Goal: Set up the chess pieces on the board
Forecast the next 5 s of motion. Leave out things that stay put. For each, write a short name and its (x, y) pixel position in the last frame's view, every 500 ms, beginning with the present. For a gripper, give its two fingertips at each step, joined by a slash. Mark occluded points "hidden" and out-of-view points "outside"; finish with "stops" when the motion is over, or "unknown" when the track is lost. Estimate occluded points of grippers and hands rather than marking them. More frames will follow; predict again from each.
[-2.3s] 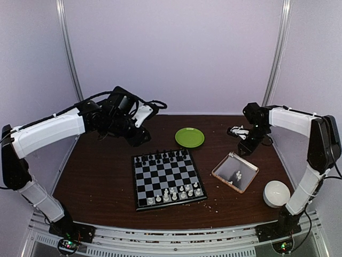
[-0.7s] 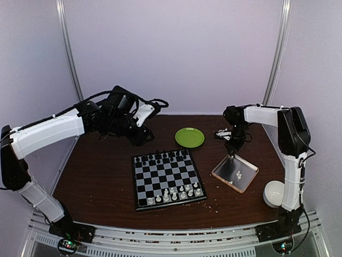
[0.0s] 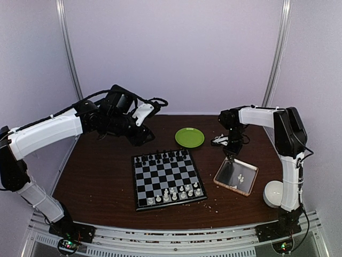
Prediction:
white pawn: (229, 160) (222, 167) (222, 167) (221, 169) (221, 169) (221, 169) (221, 169) (221, 169) (221, 170) (218, 169) (207, 172)
robot's left gripper: (147, 131)/(154, 138) (147, 131)/(154, 138) (147, 131)/(154, 138) (148, 131)/(154, 139) (148, 132)/(155, 140) (149, 133)/(155, 140) (150, 135)/(156, 142) (150, 136)/(157, 143) (151, 136)/(157, 143) (160, 147)/(164, 157) (180, 160)/(181, 173)
robot's right gripper: (230, 161)/(232, 158) (225, 160)/(227, 156) (224, 166)/(225, 164) (223, 172)/(224, 168) (224, 172)/(224, 168) (224, 168)/(225, 163) (222, 169)/(223, 165) (221, 171)/(222, 168) (223, 174)/(223, 173) (224, 172)/(224, 171) (207, 174)/(207, 173)

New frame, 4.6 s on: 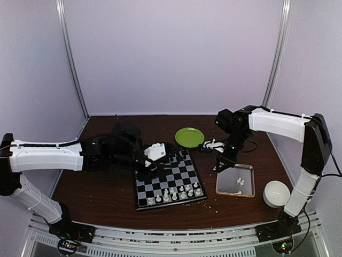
white pawn: (215, 169) (205, 173) hidden hidden hidden (191, 177) (191, 177) hidden hidden hidden hidden
robot's left gripper: (167, 160)/(169, 173) (189, 167)/(189, 180) (196, 162)/(197, 174) (198, 167)/(198, 173) (197, 169)/(197, 171) (184, 162)/(185, 164) (180, 161)/(182, 164) (189, 166)/(193, 171) (190, 176)/(194, 181) stops
robot's right gripper: (218, 171)/(218, 171) (203, 175)/(203, 175) (202, 176)/(202, 176) (202, 176)/(202, 175) (202, 175)/(202, 174) (212, 158)/(212, 156) (215, 158)/(216, 155) (232, 157)/(235, 152) (233, 155)/(236, 149) (232, 157)/(234, 151) (231, 158)/(233, 153)

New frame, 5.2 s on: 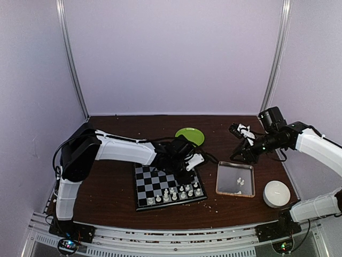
white pawn: hidden hidden hidden (194, 154) hidden hidden hidden hidden (205, 149) stops
robot's left gripper: (191, 178)/(193, 181) (192, 178)/(193, 180) (188, 173)/(188, 173) (192, 155)/(192, 155) (193, 160)/(193, 160) (193, 161)/(194, 161) (193, 162)/(193, 163) (180, 152)/(182, 157) (193, 142)/(196, 152) (201, 144)/(203, 151) (204, 147)/(205, 151)
robot's right gripper: (231, 158)/(233, 153) (231, 159)/(233, 154) (231, 157)/(232, 151) (215, 155)/(214, 145) (200, 164)/(197, 153) (197, 162)/(195, 156) (197, 163)/(196, 159) (206, 155)/(206, 151) stops

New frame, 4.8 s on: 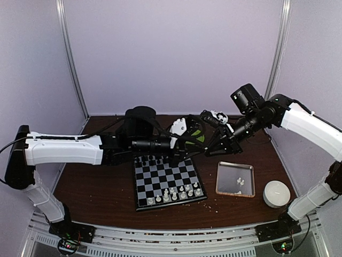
white pawn: (205, 149) (203, 151) (171, 167) (160, 183) (157, 192) stops
robot's left gripper: (203, 146)/(204, 151) (203, 149)/(203, 151) (169, 164)/(169, 165) (156, 183)/(156, 184) (158, 190)/(159, 191) (159, 191)/(159, 192) (159, 191)/(159, 192) (157, 191)/(158, 192) (157, 188)/(159, 193) (158, 156)/(161, 162) (154, 128)/(160, 137)
robot's right gripper: (206, 154)/(205, 152) (207, 156)/(206, 151) (228, 173)/(229, 164) (228, 168)/(230, 158) (228, 168)/(230, 158) (228, 168)/(230, 159) (228, 169)/(230, 159) (228, 169)/(230, 159) (228, 169)/(230, 159) (233, 160)/(235, 151) (243, 177)/(245, 171)

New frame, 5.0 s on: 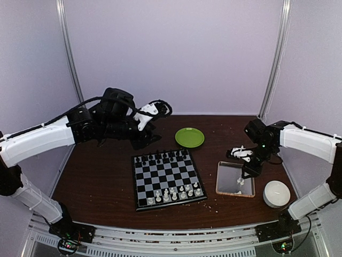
white pawn: (242, 183) (242, 183) (242, 184) (238, 179) (219, 158) (190, 171) (181, 177) stops
robot's left gripper: (154, 128)/(160, 137) (152, 130)/(158, 140) (152, 130)/(158, 140) (152, 130)/(158, 140) (145, 125)/(151, 134) (137, 116)/(145, 125) (137, 116)/(145, 125) (137, 116)/(145, 125) (146, 123)/(152, 131) (170, 151)/(174, 158) (181, 171)/(185, 178)
robot's right gripper: (243, 177)/(245, 171) (243, 184)/(246, 178) (242, 184)/(243, 181) (243, 180)/(244, 179) (218, 156)/(218, 155) (184, 173)/(184, 172) (182, 177)/(182, 176) (181, 179)/(182, 175) (201, 167)/(202, 162) (234, 163)/(236, 158) (235, 156)/(237, 151)

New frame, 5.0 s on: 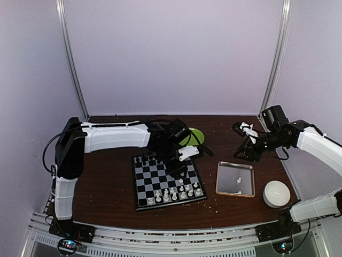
white pawn: (181, 180) (181, 180) (181, 179) (158, 182) (149, 189) (149, 191) stops
robot's left gripper: (181, 171)/(185, 178) (180, 176)/(183, 181) (181, 178)/(181, 179) (158, 174)/(158, 175) (149, 187)/(150, 188) (152, 191)/(152, 191) (150, 191)/(150, 192) (150, 182)/(152, 186) (158, 129)/(163, 137) (145, 122)/(150, 128) (144, 119)/(150, 126)
robot's right gripper: (235, 156)/(237, 151) (234, 156)/(237, 151) (234, 158)/(236, 152) (233, 159)/(236, 154) (233, 161)/(236, 156) (233, 162)/(236, 156) (233, 163)/(235, 157) (234, 160)/(237, 154) (240, 169)/(243, 164) (240, 178)/(243, 173) (239, 180)/(241, 176)

